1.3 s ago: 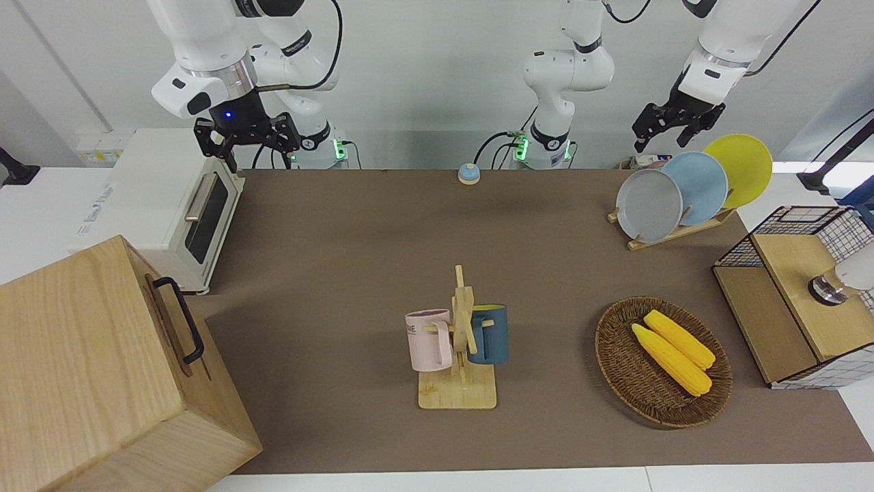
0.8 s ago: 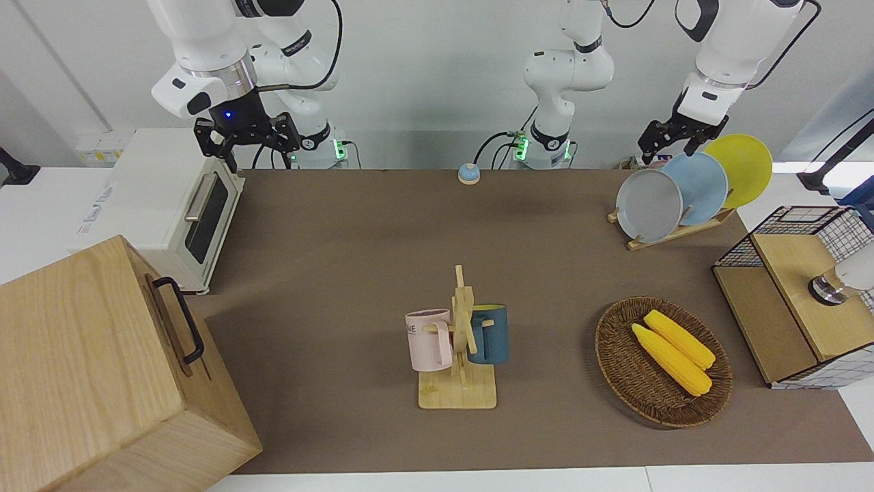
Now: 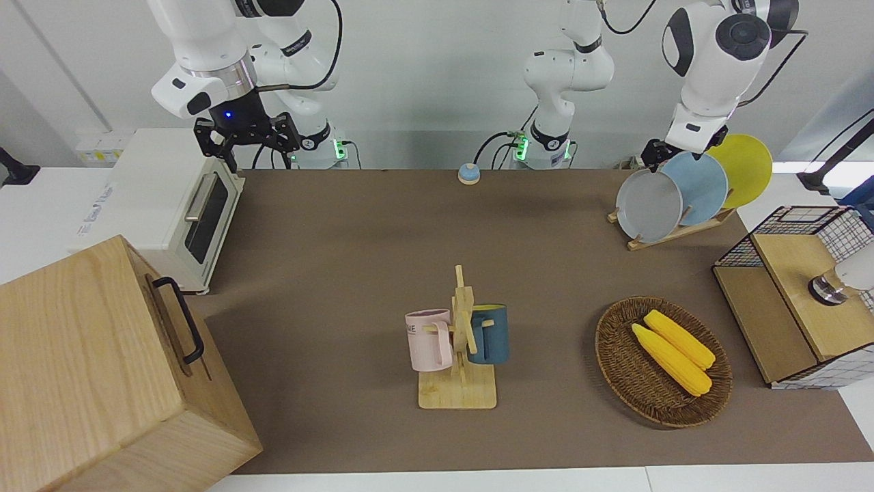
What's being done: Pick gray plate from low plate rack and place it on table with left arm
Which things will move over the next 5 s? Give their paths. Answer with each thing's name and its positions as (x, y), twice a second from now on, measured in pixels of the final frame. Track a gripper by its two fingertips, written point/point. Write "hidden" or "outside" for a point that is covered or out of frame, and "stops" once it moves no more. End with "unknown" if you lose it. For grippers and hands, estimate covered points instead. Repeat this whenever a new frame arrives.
gray plate: (649, 205) (649, 205) (649, 205) (649, 205) (650, 205) (654, 201) (655, 199) (652, 196) (618, 210) (593, 221) (581, 223)
right gripper: (651, 171)/(688, 163) (657, 186)/(685, 177) (659, 190)/(682, 182) (662, 191)/(676, 186) (665, 190)/(672, 187) (671, 184)/(678, 182) (672, 180)/(679, 179) (670, 177)/(677, 176) (641, 191)/(646, 193) (617, 202)/(621, 206) (604, 203)/(609, 207)

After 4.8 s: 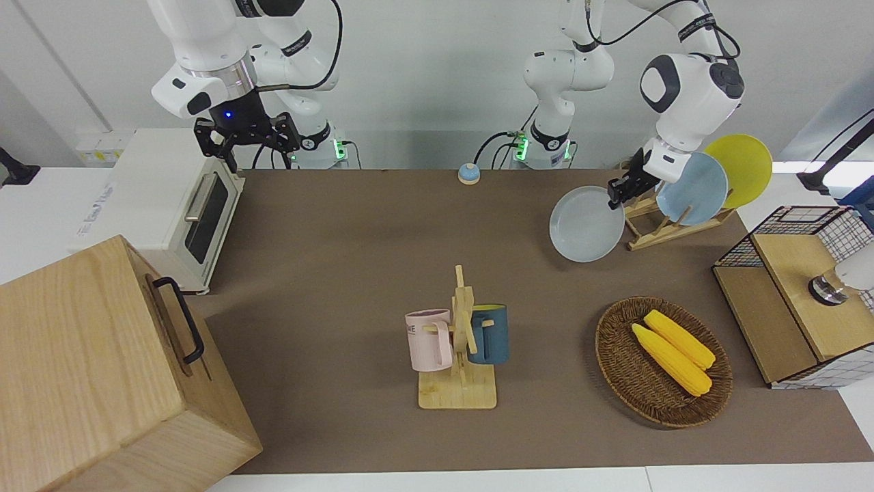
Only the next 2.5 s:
gray plate: (587, 224) (572, 221) (558, 221) (550, 225) stops
right gripper: (610, 204)/(615, 208) (595, 203)/(600, 207) (580, 202)/(584, 207) (577, 204)/(591, 206) (602, 199)/(638, 194) (623, 167)/(663, 162)

